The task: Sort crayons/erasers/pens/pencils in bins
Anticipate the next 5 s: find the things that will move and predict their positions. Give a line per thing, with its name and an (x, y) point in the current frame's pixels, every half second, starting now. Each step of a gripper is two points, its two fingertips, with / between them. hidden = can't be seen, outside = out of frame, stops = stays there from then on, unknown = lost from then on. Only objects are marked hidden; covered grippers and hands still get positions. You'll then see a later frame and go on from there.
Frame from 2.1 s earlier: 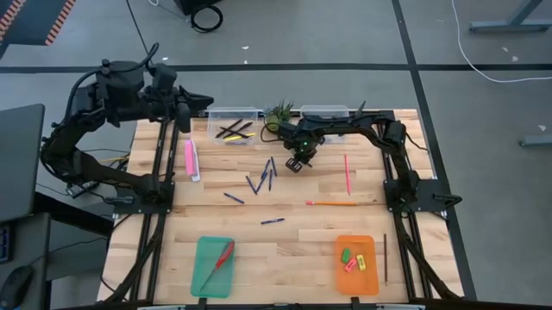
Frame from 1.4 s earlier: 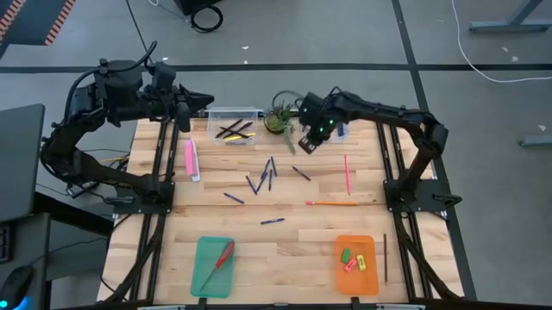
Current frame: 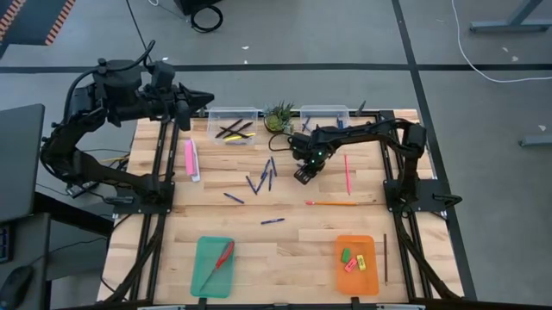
dark blue crayon: hidden hidden (304, 167) hidden hidden hidden hidden hidden hidden hidden (320, 132)
robot's left gripper: (213, 96)/(214, 97) (214, 96)/(214, 96) (213, 95)/(214, 96) (205, 104)/(208, 107) (204, 106)/(207, 109) (204, 105)/(206, 108) (203, 104)/(206, 107) (202, 102)/(205, 105) (204, 98)/(207, 101) (205, 100)/(208, 103) (207, 104)/(210, 107)
robot's right gripper: (307, 177)/(310, 174) (308, 164)/(310, 162) (310, 177)/(311, 173) (308, 175)/(311, 168) (312, 174)/(314, 168) (314, 173)/(315, 171) (306, 165)/(307, 164) (319, 133)/(319, 132) (331, 117)/(332, 116) (326, 118)/(330, 113) (318, 144)/(325, 141)

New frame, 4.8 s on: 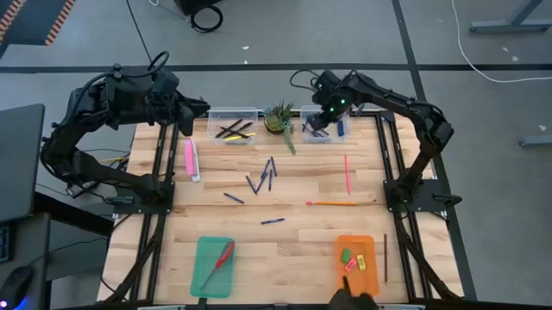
robot's left gripper: (207, 104)/(209, 107) (206, 103)/(210, 106) (206, 104)/(209, 106) (208, 110)/(211, 112) (211, 110)/(214, 112) (224, 116)/(227, 119) (215, 111)/(217, 114) (217, 113)/(219, 116) (221, 119)/(222, 122) (225, 122)/(226, 125) (233, 134)/(233, 137)
robot's right gripper: (315, 129)/(322, 126) (336, 166)/(343, 162) (347, 181)/(356, 180) (337, 178)/(345, 178) (340, 185)/(348, 184) (340, 186)/(348, 185) (331, 195)/(338, 191) (328, 204)/(328, 196) (322, 205)/(322, 197) (329, 207)/(330, 199) (329, 204)/(330, 203)

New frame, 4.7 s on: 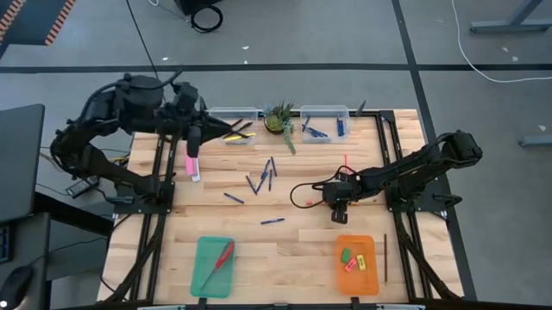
orange pencil: (333, 203) (331, 204) (329, 205) (329, 205) (329, 205) (326, 201) (323, 189) (313, 169) (292, 152) hidden hidden
robot's left gripper: (231, 128)/(231, 130) (233, 134)/(233, 136) (233, 132)/(234, 134) (234, 131)/(235, 133) (225, 127)/(225, 129) (224, 125)/(225, 127) (224, 125)/(225, 127) (225, 116)/(225, 118) (221, 111)/(221, 113) (218, 110)/(218, 112) (214, 109)/(214, 111)
robot's right gripper: (329, 206)/(330, 199) (328, 204)/(328, 204) (321, 201)/(321, 200) (313, 201)/(316, 195) (306, 204)/(308, 198) (306, 200)/(306, 199) (306, 178)/(306, 177) (298, 155)/(299, 154) (273, 127)/(274, 126) (283, 111)/(284, 110) (301, 104)/(302, 103)

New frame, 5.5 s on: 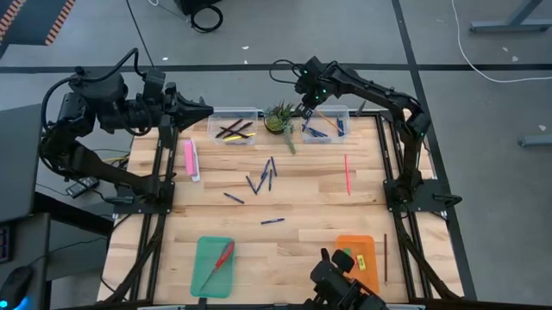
robot's right gripper: (304, 104)/(305, 103) (310, 107)/(311, 106) (305, 107)/(306, 106) (304, 107)/(305, 104) (308, 115)/(311, 110) (333, 142)/(339, 139) (340, 159)/(348, 158) (344, 160)/(351, 160) (345, 165)/(351, 165) (343, 168)/(347, 167) (344, 169)/(345, 169)

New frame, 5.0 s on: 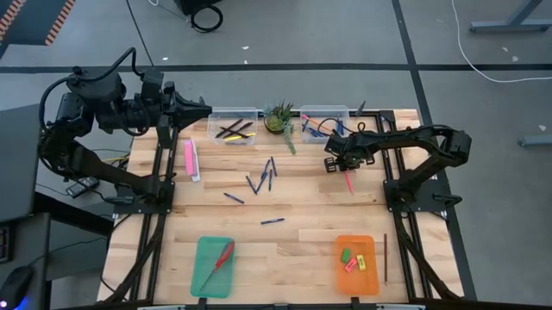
pink pencil: (347, 175) (334, 158) (321, 124) (325, 127) (325, 127) hidden hidden (325, 127) stops
robot's left gripper: (212, 109)/(212, 110) (212, 109)/(212, 110) (212, 109)/(212, 110) (212, 109)/(212, 110) (212, 107)/(212, 109) (213, 120)/(214, 121) (215, 161)/(216, 171) (226, 189)/(223, 199) stops
robot's right gripper: (344, 169)/(345, 169) (326, 156)/(327, 155) (314, 112)/(315, 112) (310, 110)/(310, 110) (285, 143)/(287, 140) (282, 162)/(287, 159) (305, 161)/(308, 155) (328, 177)/(331, 171) (323, 179)/(328, 174) (320, 175)/(325, 171) (318, 174)/(323, 170)

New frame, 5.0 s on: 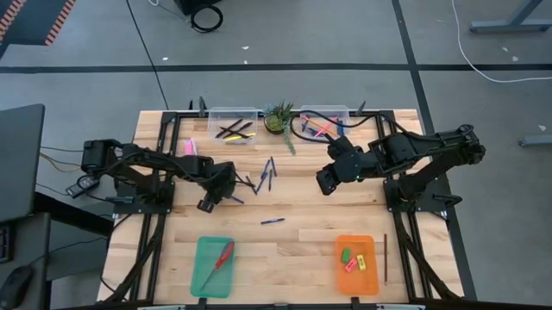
blue crayon: (234, 198) (234, 198) (234, 198) (235, 197) (239, 198) (256, 194) (275, 189) hidden hidden hidden hidden
robot's left gripper: (226, 191)/(222, 199) (232, 192)/(228, 200) (232, 193)/(230, 200) (231, 198)/(231, 199) (233, 198)/(232, 199) (261, 184)/(261, 184) (270, 169)/(270, 170) (245, 159)/(245, 159) (226, 144)/(226, 144) stops
robot's right gripper: (318, 174)/(323, 170) (318, 173)/(323, 168) (318, 173)/(323, 167) (318, 169)/(323, 163) (318, 168)/(323, 163) (318, 168)/(324, 163) (322, 167)/(327, 162) (294, 190)/(297, 183) (283, 191)/(282, 185) stops

